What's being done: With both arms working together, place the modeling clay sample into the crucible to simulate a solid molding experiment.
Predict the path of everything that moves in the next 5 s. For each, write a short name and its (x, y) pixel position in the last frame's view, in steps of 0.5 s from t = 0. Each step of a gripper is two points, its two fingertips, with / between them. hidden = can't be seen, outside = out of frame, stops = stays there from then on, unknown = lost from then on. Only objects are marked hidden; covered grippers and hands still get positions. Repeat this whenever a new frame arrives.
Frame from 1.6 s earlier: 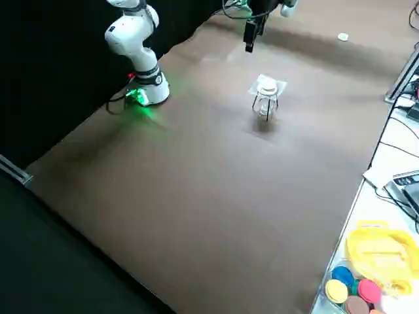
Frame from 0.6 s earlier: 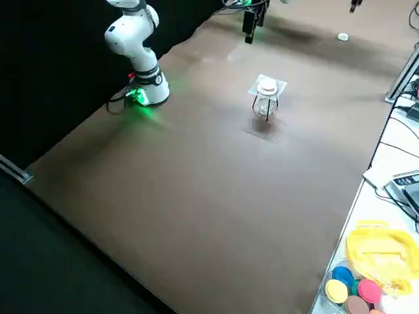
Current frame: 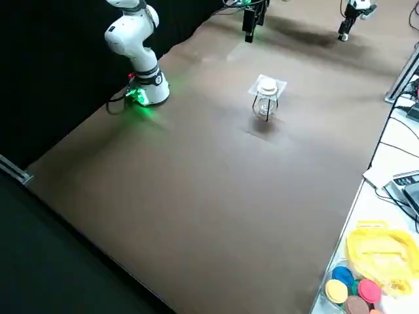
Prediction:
white modeling clay piece: (343, 37) (343, 37) (343, 37) (344, 37) (344, 37) (349, 28) (343, 22) (335, 16) (331, 12) hidden hidden
robot's left gripper: (340, 38)/(346, 32) (336, 40)/(341, 35) (338, 39)/(341, 36) (338, 38)/(341, 36) (340, 38)/(342, 36) (345, 31)/(347, 29) (337, 22)/(339, 20) (327, 20)/(328, 18) (322, 15)/(322, 14) (313, 15)/(313, 14) (313, 14)/(312, 13)
robot's right gripper: (250, 42)/(259, 26) (250, 42)/(259, 26) (250, 42)/(259, 26) (250, 42)/(259, 26) (250, 42)/(259, 26) (250, 42)/(259, 26) (250, 42)/(259, 26) (250, 42)/(259, 26) (259, 47)/(263, 32) (263, 70)/(268, 56) (260, 92)/(265, 81)

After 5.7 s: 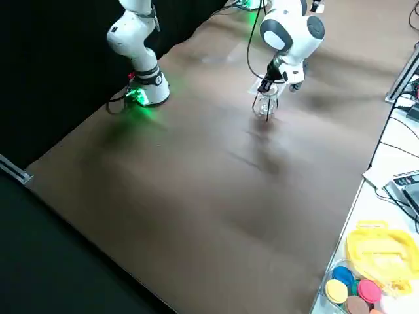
robot's left gripper: (314, 12)/(313, 12) (315, 11)/(314, 11) (315, 11)/(314, 11) (317, 7)/(316, 8) (311, 7)/(310, 8) (306, 11)/(306, 12) (304, 12)/(304, 13) (304, 16)/(304, 17) (301, 19)/(300, 20) stops
robot's right gripper: (260, 91)/(263, 84) (261, 91)/(264, 86) (263, 88)/(264, 87) (264, 81)/(265, 80) (271, 57)/(272, 56) (282, 38)/(283, 37) (286, 33)/(287, 32) (287, 31)/(288, 30) (289, 27)/(289, 26) (290, 25)/(291, 24) (292, 24)/(293, 23)

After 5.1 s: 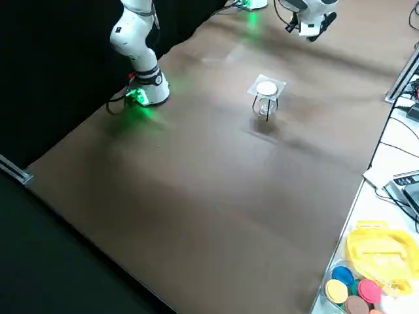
robot's left gripper: (301, 19)/(300, 21) (303, 18)/(302, 20) (304, 17)/(303, 19) (305, 16)/(304, 17) (309, 12)/(308, 13) (316, 4)/(314, 4) outside outside outside outside outside
robot's right gripper: (292, 24)/(293, 23) (294, 23)/(295, 22) (295, 22)/(296, 21) (296, 26)/(297, 25) (296, 28)/(297, 27) (294, 39)/(295, 38) (287, 64)/(288, 63) (275, 81)/(275, 80) (265, 87)/(266, 86) stops

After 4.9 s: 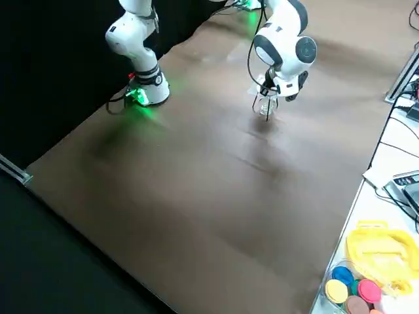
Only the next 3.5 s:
robot's right gripper: (263, 88)/(264, 87) (263, 88)/(263, 87) (262, 90)/(263, 87) (261, 91)/(264, 85) (262, 91)/(266, 85) (262, 89)/(266, 82) (266, 80)/(270, 72) (257, 58)/(262, 48)

